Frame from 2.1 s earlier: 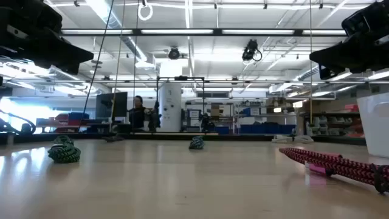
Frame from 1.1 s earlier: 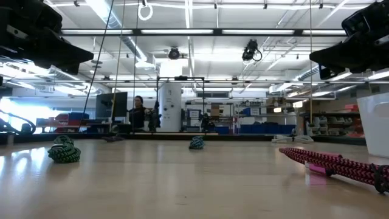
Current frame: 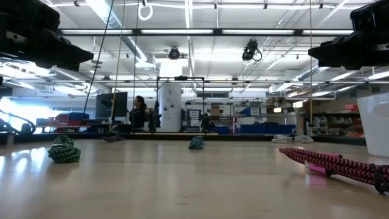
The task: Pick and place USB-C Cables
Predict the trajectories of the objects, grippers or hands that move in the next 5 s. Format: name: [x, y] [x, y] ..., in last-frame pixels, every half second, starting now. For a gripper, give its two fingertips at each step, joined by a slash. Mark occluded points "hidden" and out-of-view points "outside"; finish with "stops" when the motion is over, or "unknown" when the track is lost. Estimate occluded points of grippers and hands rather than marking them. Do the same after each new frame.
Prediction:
robot's left gripper: [92, 57]/[92, 57] [92, 57]/[92, 57] [95, 42]/[95, 41] [98, 31]/[98, 31] [104, 35]/[104, 33] [111, 40]/[113, 36] [123, 53]/[128, 52] [114, 94]/[122, 93] [110, 121]/[122, 121] [108, 135]/[120, 136] [109, 139]/[117, 140]
robot's right gripper: [308, 52]/[308, 52] [309, 31]/[309, 31] [310, 11]/[309, 12] [290, 14]/[287, 23] [236, 54]/[240, 56] [226, 82]/[230, 81] [226, 79]/[230, 78] [223, 76]/[226, 77] stops

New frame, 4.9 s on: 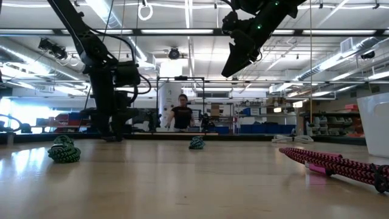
small purple bundled cable: [113, 139] [115, 139] [131, 122] [154, 62] [165, 29] [170, 28] [176, 34] [213, 46] [285, 47] [357, 47] hidden
robot's left gripper: [108, 139]/[118, 140] [117, 139]/[118, 140] [131, 124]/[132, 125] [162, 56]/[162, 55] [169, 27]/[169, 26] [175, 25]/[176, 24] [179, 26]/[179, 25] [166, 37]/[167, 31] [155, 46]/[155, 40] stops
robot's right gripper: [222, 74]/[225, 76] [225, 77]/[228, 79] [211, 77]/[215, 79] [196, 47]/[198, 52] [188, 17]/[191, 26] [184, 3]/[186, 14] [185, 10]/[186, 12] [198, 44]/[198, 44] [257, 24]/[257, 24] [346, 39]/[345, 40] outside

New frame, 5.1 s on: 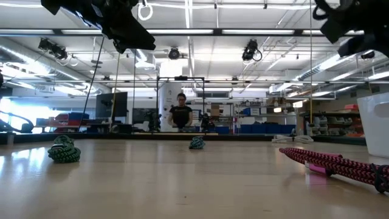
green braided cable: [64, 150] [64, 150] [64, 150] [64, 150] [64, 150] [64, 150] [65, 151] [84, 141] [153, 86] [158, 62] [162, 39]
robot's left gripper: [154, 47]/[153, 41] [153, 49]/[153, 43] [153, 49]/[153, 43] [141, 72]/[142, 68] [117, 80]/[107, 76] [76, 94]/[52, 95] [76, 143]/[54, 148] [85, 145]/[77, 147] [138, 101]/[137, 102] [166, 26]/[166, 25] [171, 15]/[171, 14]
robot's right gripper: outside outside outside [296, 45]/[291, 54] [262, 35]/[256, 44] [262, 37]/[254, 45] [258, 40]/[251, 47] [255, 37]/[248, 45] [249, 29]/[242, 38] [212, 0]/[209, 8] outside

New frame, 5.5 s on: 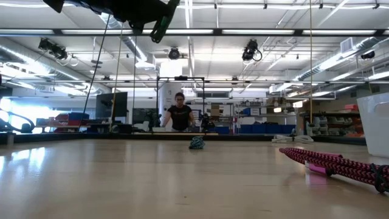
green braided cable: [167, 15] [182, 25] [249, 55] [295, 59] hidden hidden hidden hidden hidden hidden hidden
robot's left gripper: [172, 14]/[171, 12] [171, 15]/[170, 13] [169, 21]/[166, 14] [168, 22]/[166, 15] [166, 27]/[163, 21] [164, 33]/[161, 26] [164, 33]/[161, 26] [164, 40]/[164, 30] [151, 59]/[146, 48] [96, 50]/[64, 31] outside
robot's right gripper: outside outside [249, 34]/[248, 35] [304, 36]/[303, 37] [373, 16]/[371, 18] outside outside outside [301, 27]/[290, 50] [263, 38]/[254, 50] [256, 46]/[249, 56]

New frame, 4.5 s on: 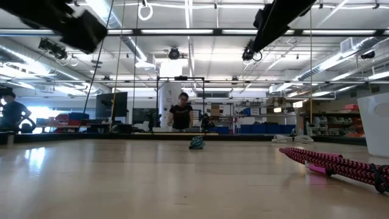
dark looped cable bundle: hidden hidden hidden hidden hidden [121, 54] [138, 41] [160, 26] [161, 25] [194, 57] [266, 63]
robot's left gripper: [96, 50]/[64, 31] outside outside outside outside [117, 71]/[116, 71] [172, 19]/[173, 18] [179, 9]/[179, 8] [180, 6]/[180, 5] outside outside
robot's right gripper: [263, 38]/[254, 50] [256, 46]/[249, 56] [256, 46]/[249, 56] [256, 46]/[249, 56] [255, 46]/[249, 56] [231, 23]/[224, 34] outside outside outside [209, 25]/[209, 25] [264, 23]/[263, 23]

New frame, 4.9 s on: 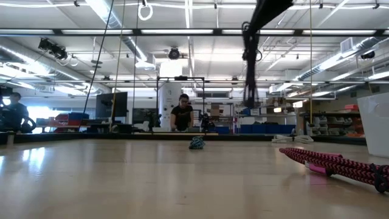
dark looped cable bundle: [250, 64] [326, 59] [330, 54] [309, 36] [296, 17] hidden hidden hidden hidden hidden hidden
robot's left gripper: outside [153, 10]/[155, 6] [156, 17]/[157, 13] [154, 22]/[155, 19] [153, 23]/[155, 20] [151, 27]/[153, 23] [151, 27]/[152, 24] [151, 27]/[152, 24] [150, 30]/[151, 27] stops
robot's right gripper: [253, 30]/[252, 30] [321, 21]/[319, 22] [339, 12]/[337, 13] outside outside outside outside outside outside/[388, 88] [305, 100]/[302, 96] [281, 111]/[281, 108]

